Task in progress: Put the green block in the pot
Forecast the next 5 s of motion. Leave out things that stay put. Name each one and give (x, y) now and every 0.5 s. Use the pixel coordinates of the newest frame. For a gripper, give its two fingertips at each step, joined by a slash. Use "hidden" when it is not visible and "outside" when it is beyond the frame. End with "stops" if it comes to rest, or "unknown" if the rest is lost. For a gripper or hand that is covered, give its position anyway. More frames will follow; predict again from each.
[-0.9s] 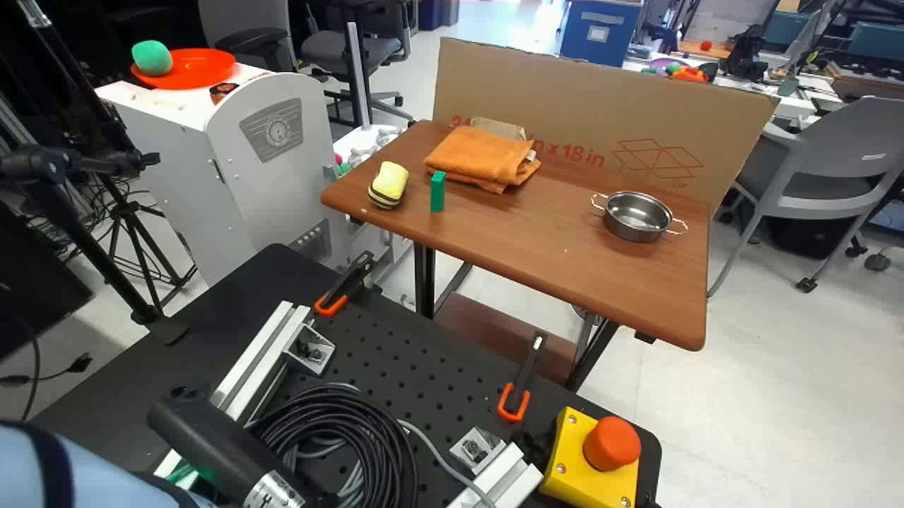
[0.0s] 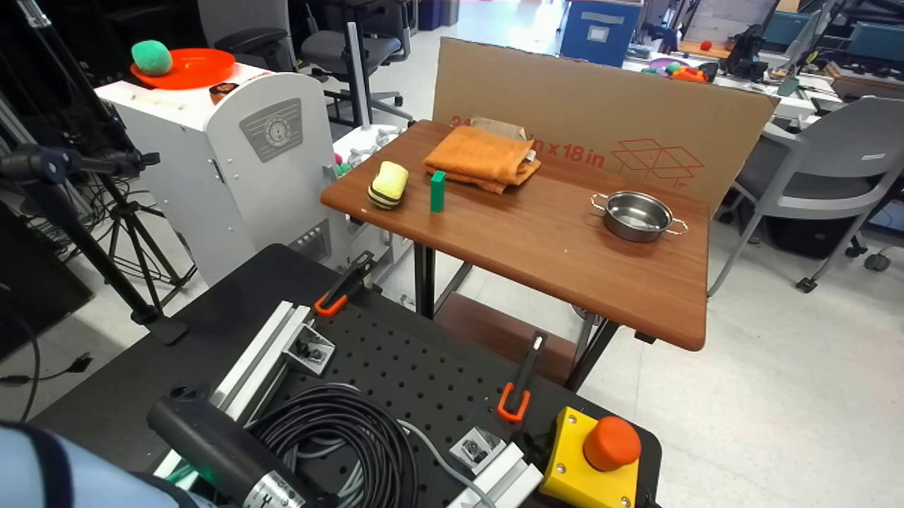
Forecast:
green block: (438, 192) (438, 192) (438, 192) (438, 192) (438, 192) (438, 192) (439, 193) (454, 174) (479, 143) (599, 112) (648, 168)
gripper: outside (481, 28)/(417, 21) (460, 114)/(402, 105) (455, 167)/(398, 160) (465, 190)/(410, 185) (461, 185)/(409, 180) (464, 189)/(429, 185) (451, 202)/(441, 201) (486, 151)/(476, 150) (608, 121)/(595, 119) (653, 175)/(641, 173)

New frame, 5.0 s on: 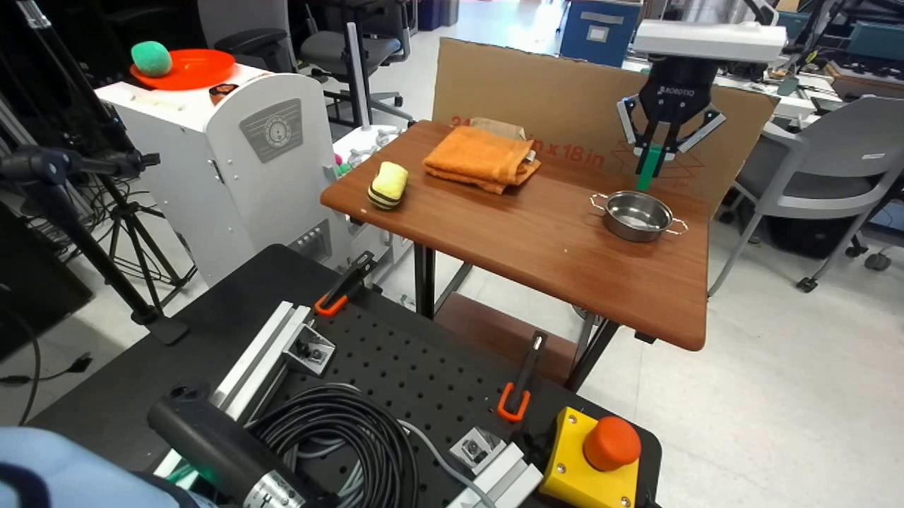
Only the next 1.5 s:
green block: (648, 168) (640, 190) (636, 200) (631, 203)
gripper: (653, 175)/(641, 173) (643, 202)/(632, 199) (644, 209)/(627, 206) (669, 190)/(618, 182)

